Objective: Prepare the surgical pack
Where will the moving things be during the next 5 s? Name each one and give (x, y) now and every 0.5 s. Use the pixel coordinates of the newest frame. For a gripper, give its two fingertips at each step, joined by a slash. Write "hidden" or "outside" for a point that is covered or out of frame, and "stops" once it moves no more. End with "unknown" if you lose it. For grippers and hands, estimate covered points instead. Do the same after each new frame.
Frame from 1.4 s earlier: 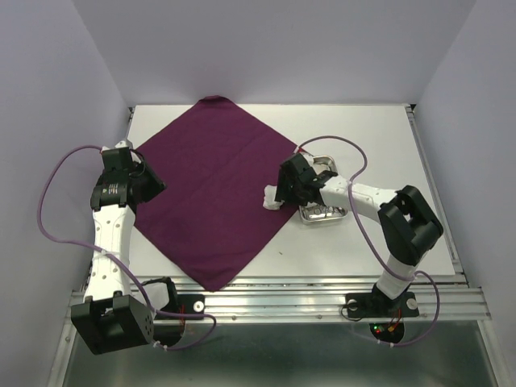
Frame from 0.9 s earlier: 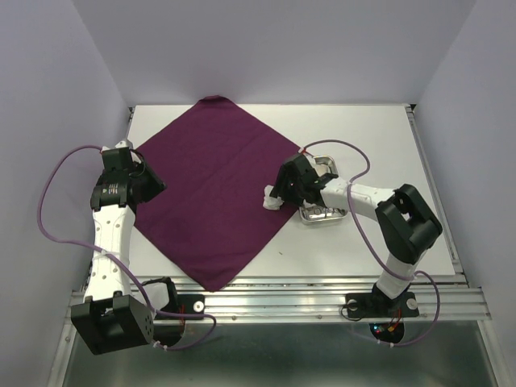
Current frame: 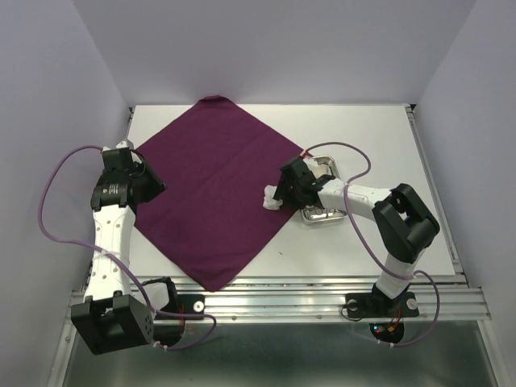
white gauze wad: (273, 198) (273, 198) (273, 198) (273, 198) (272, 198) (272, 198) (273, 196) (273, 188) (283, 177) (297, 178) (314, 179)
right gripper: (274, 198)/(290, 206) (273, 197)/(290, 205) (272, 196)/(289, 204) (271, 196)/(288, 205) (270, 200)/(286, 207) (269, 202)/(284, 210) (273, 201)/(278, 204) (274, 193)/(279, 197) (285, 183)/(289, 187) (298, 184)/(303, 188) (315, 186)/(319, 190)

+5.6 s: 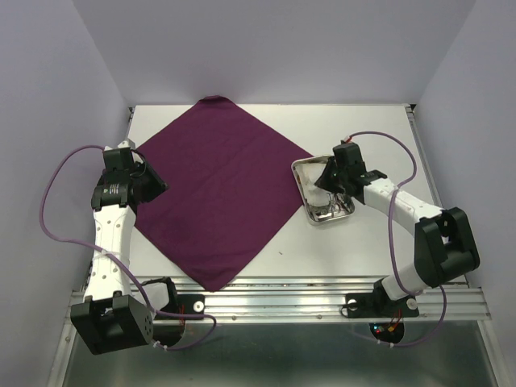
white gauze wad: (316, 177) (319, 168) (329, 178) (336, 188) stops
right gripper: (315, 183)/(320, 187) (318, 173)/(322, 177) (328, 183)/(332, 187) (335, 191)/(342, 196) (334, 191)/(349, 200) (339, 184)/(346, 189) (343, 184)/(348, 188) (341, 188)/(346, 193) (340, 177)/(345, 181) (338, 173)/(350, 179) (332, 183)/(348, 192)

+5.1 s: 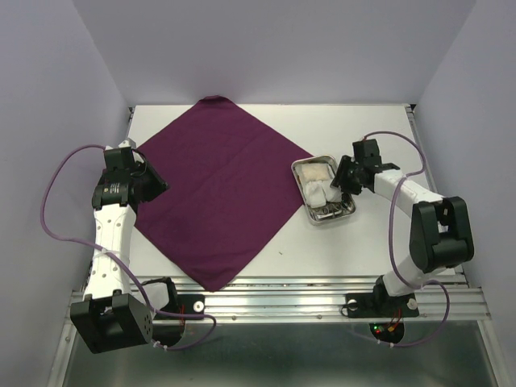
white gauze wad: (333, 190) (334, 188) (335, 189) (335, 190) (335, 191) (336, 192) (336, 191) (336, 191) (336, 191) (335, 191) (319, 191)
steel instrument tray: (323, 189) (323, 189) (323, 189) (323, 189) (323, 189) (323, 189) (323, 189) (323, 189) (323, 189) (322, 189) (306, 190)
right gripper: (331, 185)/(347, 194) (336, 182)/(343, 187) (338, 183)/(342, 187) (339, 187)/(345, 192) (341, 182)/(349, 188) (337, 190)/(343, 195) (338, 182)/(343, 186) (319, 185)/(327, 188) (294, 193)/(307, 193) (298, 198)/(304, 198) (281, 199)/(287, 199)

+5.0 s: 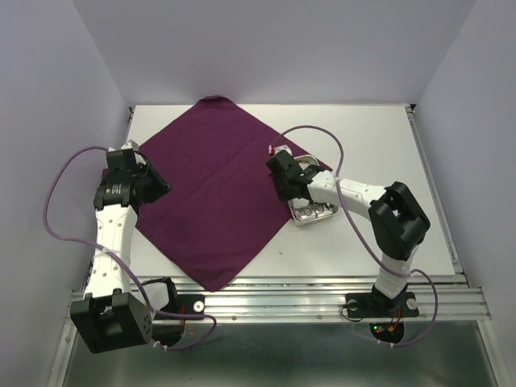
white gauze wad: (318, 191) (264, 199) (232, 220) (226, 224) (226, 224) (227, 224) (239, 220) (260, 217) (260, 217) (260, 217) (259, 200)
steel instrument tray: (306, 190) (252, 209) (221, 230) (215, 235) (215, 235) (217, 234) (230, 230) (252, 228) (252, 228) (252, 228) (254, 212)
purple cloth drape: (214, 186) (214, 186) (214, 186) (214, 186) (214, 186) (215, 186) (223, 186) (238, 186) stops
left gripper: (171, 188)/(153, 202) (169, 188)/(152, 202) (166, 186)/(149, 200) (166, 185)/(149, 198) (166, 184)/(149, 198) (167, 184)/(150, 199) (173, 189)/(155, 203) (197, 197)/(172, 207) (217, 215)/(193, 219) (218, 218)/(212, 220) (220, 209)/(214, 211)
right gripper: (281, 199)/(287, 199) (239, 233)/(245, 231) (211, 250)/(215, 245) (214, 247)/(237, 251) (281, 208)/(301, 211) (289, 203)/(312, 215) (304, 197)/(314, 204) (324, 191)/(329, 196) stops

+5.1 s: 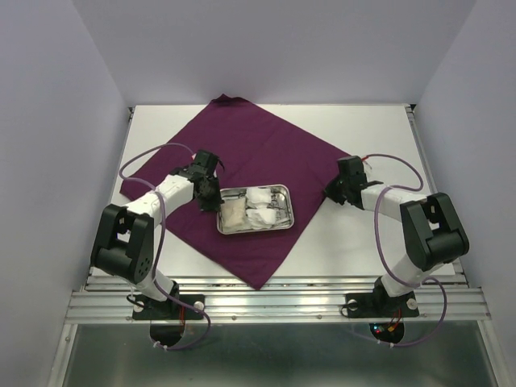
white gauze wad: (259, 197) (252, 187) (251, 186) (250, 185) (250, 185) (250, 185) (250, 185) (249, 189) (249, 189) hidden hidden
steel instrument tray: (254, 209) (249, 198) (247, 197) (246, 197) (246, 197) (246, 197) (246, 197) (245, 202) (245, 202) (244, 199) (244, 197)
purple cloth drape: (238, 186) (239, 186) (239, 186) (239, 186) (239, 186) (239, 186) (239, 186) (239, 188) (238, 177) (237, 172) (237, 171)
left gripper: (220, 207)/(214, 209) (215, 198)/(210, 200) (214, 197)/(207, 199) (214, 196)/(197, 199) (206, 168)/(185, 176) (198, 164)/(177, 174) (198, 168)/(176, 178) (198, 169)/(175, 179) (192, 169)/(169, 180) (191, 173)/(168, 185) (194, 179)/(170, 190)
right gripper: (325, 191)/(330, 196) (327, 193)/(331, 198) (326, 192)/(333, 199) (322, 189)/(346, 206) (275, 246)/(292, 245) (248, 289)/(265, 285) (248, 292)/(261, 289) (255, 293)/(260, 293) (241, 231)/(246, 232) (230, 194)/(234, 196) (237, 176)/(248, 176)

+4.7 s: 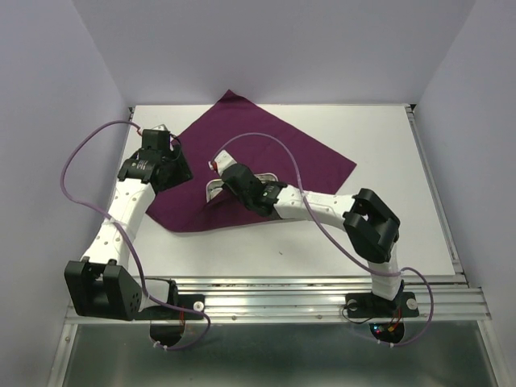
left gripper: (192, 177)/(169, 188) (195, 181)/(170, 192) (210, 185)/(182, 192) (234, 176)/(205, 177) (245, 173)/(218, 171) (244, 173)/(233, 172) (243, 173)/(238, 172) (245, 172)/(240, 171) (246, 170)/(241, 170) (246, 169)/(242, 169) (244, 168)/(232, 167)
right gripper: (226, 185)/(231, 188) (244, 169)/(259, 169) (254, 176)/(273, 175) (278, 192)/(300, 194) (298, 205)/(319, 209) (304, 210)/(324, 213) (305, 207)/(324, 210) (302, 204)/(322, 208) (302, 203)/(321, 206) (320, 189)/(342, 198) (333, 179)/(357, 193)

